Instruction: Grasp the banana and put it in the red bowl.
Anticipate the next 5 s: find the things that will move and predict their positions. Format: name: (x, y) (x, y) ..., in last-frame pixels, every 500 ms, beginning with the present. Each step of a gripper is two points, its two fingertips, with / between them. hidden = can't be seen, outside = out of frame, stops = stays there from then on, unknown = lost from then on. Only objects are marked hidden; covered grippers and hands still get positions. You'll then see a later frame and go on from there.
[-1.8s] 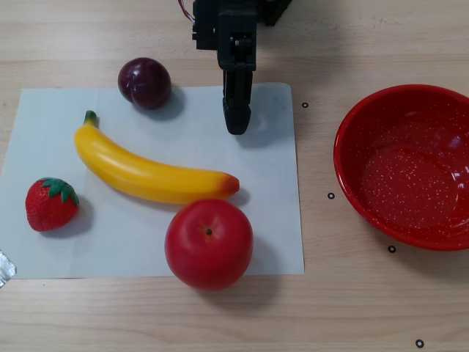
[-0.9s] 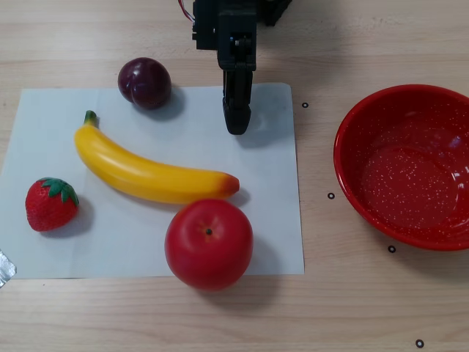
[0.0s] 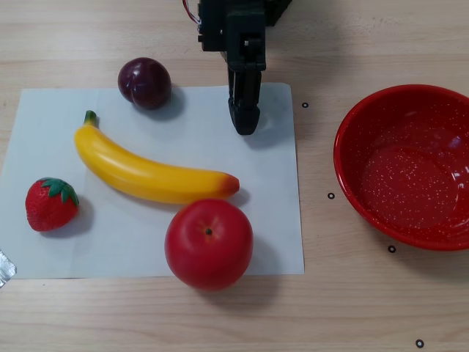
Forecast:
yellow banana: (147, 174) (147, 174) (147, 174) (147, 174) (147, 174) (147, 174) (147, 174) (147, 174) (147, 168) (142, 129) (148, 68)
black gripper: (245, 133)/(245, 127) (236, 101)/(236, 95) (215, 70)/(215, 65) (182, 107)/(196, 72) (149, 143)/(177, 79) (127, 186)/(163, 102) (125, 220)/(159, 138) (131, 218)/(158, 153) (137, 205)/(156, 154) (131, 166)/(152, 114) (141, 100)/(159, 50)

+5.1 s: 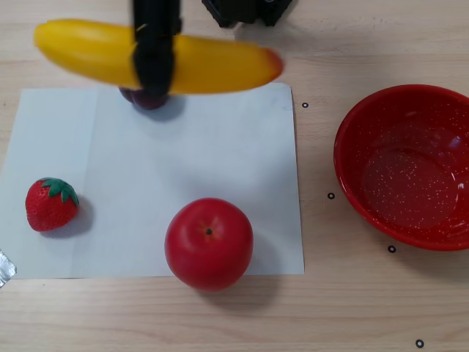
yellow banana: (155, 61) (273, 54) (405, 38) (419, 110) (433, 182) (423, 178) (393, 176) (392, 178) (399, 183) (405, 184) (399, 180)
black gripper: (152, 91)/(166, 43) (309, 78)/(292, 35) (456, 48)/(399, 18) (462, 100)/(401, 71) (468, 153)/(402, 124) (459, 117)/(426, 103) (405, 79)/(387, 70) (350, 93)/(338, 82) (298, 119)/(291, 108) (256, 143)/(254, 131) (256, 143)/(255, 134)

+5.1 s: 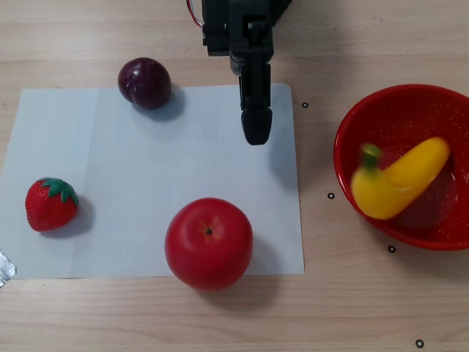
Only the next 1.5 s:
black gripper: (256, 142)/(255, 134) (257, 133)/(256, 127) stops

